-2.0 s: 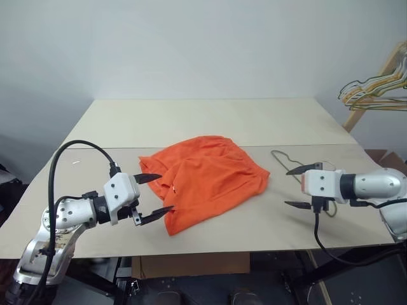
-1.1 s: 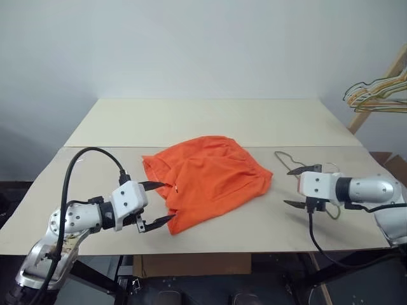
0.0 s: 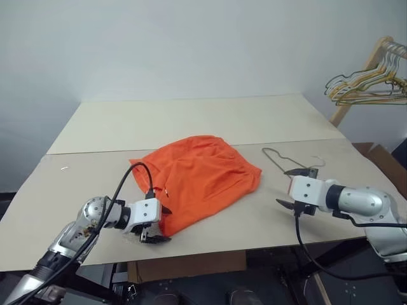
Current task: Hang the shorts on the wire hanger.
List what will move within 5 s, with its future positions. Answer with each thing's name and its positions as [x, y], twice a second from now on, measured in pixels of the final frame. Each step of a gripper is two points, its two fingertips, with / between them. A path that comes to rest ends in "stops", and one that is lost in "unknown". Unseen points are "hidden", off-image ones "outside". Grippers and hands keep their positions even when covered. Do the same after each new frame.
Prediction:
orange shorts: [196, 181] [194, 181] [188, 182] [184, 183] [183, 185] [188, 197] [188, 194] [189, 192] [191, 193] [192, 195] [193, 197]
left gripper: [172, 213]/[172, 239] [165, 226]/[165, 230] [150, 224]/[150, 228] [138, 221]/[137, 226] [135, 225]/[135, 229] [131, 227]/[130, 231] [135, 233]/[135, 237] [140, 240]/[139, 244] [144, 247]/[142, 252] [143, 219]/[146, 241] [150, 191]/[157, 229]
right gripper: [283, 173]/[275, 200] [278, 171]/[272, 197] [259, 173]/[257, 197] [243, 175]/[246, 196] [244, 189]/[245, 193] [252, 200]/[252, 205] [250, 201]/[250, 205] [248, 201]/[249, 206] [252, 205]/[254, 209] [272, 183]/[268, 198] [292, 170]/[280, 191]

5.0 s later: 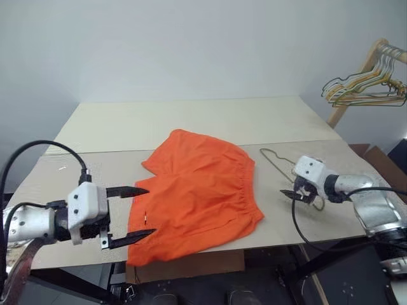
green wire hanger: [296, 175] [293, 173] [291, 172] [291, 172] [286, 146] [233, 98] [209, 100] [213, 101] [195, 104] [190, 100] [188, 97]
left gripper: [150, 191]/[157, 229] [181, 180]/[189, 219] [191, 175]/[198, 215] [191, 172]/[198, 213] [195, 132]/[212, 163] [186, 105]/[211, 107] [188, 100]/[209, 100] [200, 104]/[205, 103] [185, 105]/[189, 105] [172, 104]/[176, 105] [163, 104]/[167, 106]
right gripper: [292, 170]/[280, 191] [289, 177]/[284, 182] [284, 188]/[279, 193] [286, 187]/[284, 190] [284, 165]/[282, 168] [236, 142]/[233, 144] [221, 147]/[219, 149] [222, 149]/[219, 151] [231, 148]/[214, 167] [228, 161]/[217, 181] [216, 173]/[213, 191]

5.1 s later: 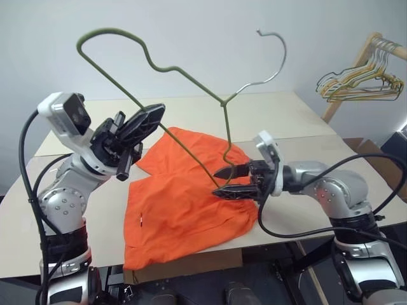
orange shorts: [189, 198] [189, 198] [188, 198] [187, 199] [185, 199] [182, 200] [178, 200] [176, 200] [187, 195] [187, 193] [180, 196]
green wire hanger: [188, 97] [198, 93] [217, 104] [244, 142] [271, 179] [276, 191] [261, 186] [251, 178] [257, 166] [243, 153] [218, 146]
left gripper: [161, 104]/[165, 106] [177, 130]/[182, 138] [190, 154]/[195, 170] [191, 167]/[195, 190] [193, 180]/[195, 211] [193, 185]/[195, 219] [192, 188]/[195, 221] [191, 189]/[195, 222] [192, 187]/[196, 220] [192, 159]/[194, 191] [190, 125]/[188, 155]
right gripper: [213, 175]/[212, 193] [215, 174]/[214, 182] [228, 181]/[227, 184] [255, 205]/[254, 207] [283, 228]/[282, 230] [288, 234]/[286, 237] [274, 226]/[273, 229] [263, 214]/[261, 217] [267, 204]/[267, 207] [261, 192]/[261, 194] [248, 184]/[246, 186]

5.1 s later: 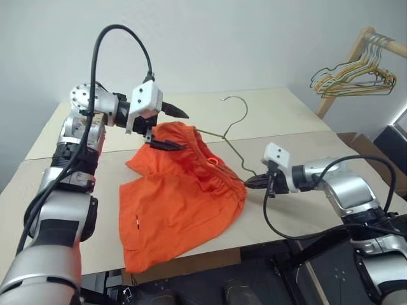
orange shorts: [178, 196] [177, 200] [176, 202] [172, 201] [168, 199] [165, 198] [178, 195] [187, 199] [196, 199] [202, 195] [205, 191]
green wire hanger: [213, 144] [206, 151] [204, 156] [198, 153] [194, 148] [192, 145] [183, 139] [184, 148] [189, 156] [197, 156] [203, 152]
left gripper: [189, 118]/[186, 147] [184, 135]/[181, 155] [178, 143]/[181, 155] [172, 142]/[176, 152] [167, 138]/[171, 148] [164, 135]/[169, 146] [151, 129]/[159, 142] [151, 136]/[158, 148] [158, 141]/[163, 151] [168, 141]/[172, 150] [175, 139]/[179, 148]
right gripper: [245, 182]/[244, 185] [242, 184]/[241, 186] [241, 185]/[241, 187] [258, 184]/[253, 192] [253, 187]/[248, 195] [226, 193]/[225, 195] [242, 178]/[241, 181] [253, 180]/[253, 183] [259, 169]/[258, 173] [256, 157]/[254, 163] [246, 151]/[244, 159]

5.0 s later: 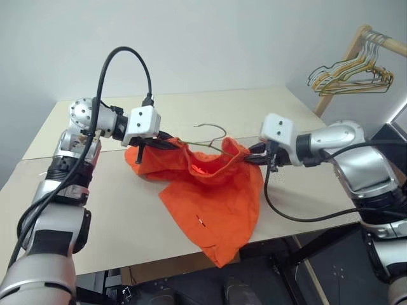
orange shorts: [205, 191] [205, 192] [205, 194] [234, 184] [270, 172] [314, 160] [363, 155] [366, 156] [361, 159] [360, 168] [360, 178]
green wire hanger: [203, 152] [204, 153] [205, 154] [244, 143] [294, 132] [350, 122] [399, 116] hidden hidden hidden hidden
left gripper: [175, 139]/[179, 148] [176, 140]/[180, 150] [177, 142]/[181, 152] [178, 123]/[188, 139] [180, 101]/[196, 124] [184, 81]/[206, 110] [195, 82]/[218, 111] [202, 96]/[223, 125] [205, 101]/[225, 132] [205, 103]/[225, 135] [205, 105]/[225, 138]
right gripper: [246, 151]/[244, 159] [246, 153]/[239, 165] [244, 157]/[233, 169] [277, 153]/[269, 161] [317, 145]/[313, 153] [360, 135]/[359, 141] [395, 126]/[396, 132] [397, 131]/[395, 140] [391, 133]/[388, 140] outside outside

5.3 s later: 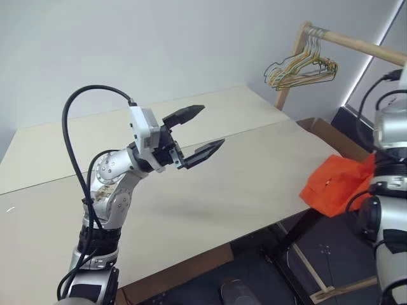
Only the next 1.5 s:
orange shorts: [359, 183] [365, 183] [388, 206] [402, 215]
left gripper: [205, 106]/[225, 140] [177, 121]/[198, 148] [154, 143]/[174, 166] [149, 155]/[169, 177]
right gripper: outside [339, 89]/[353, 95] [274, 125]/[267, 145] [259, 159]/[249, 180]

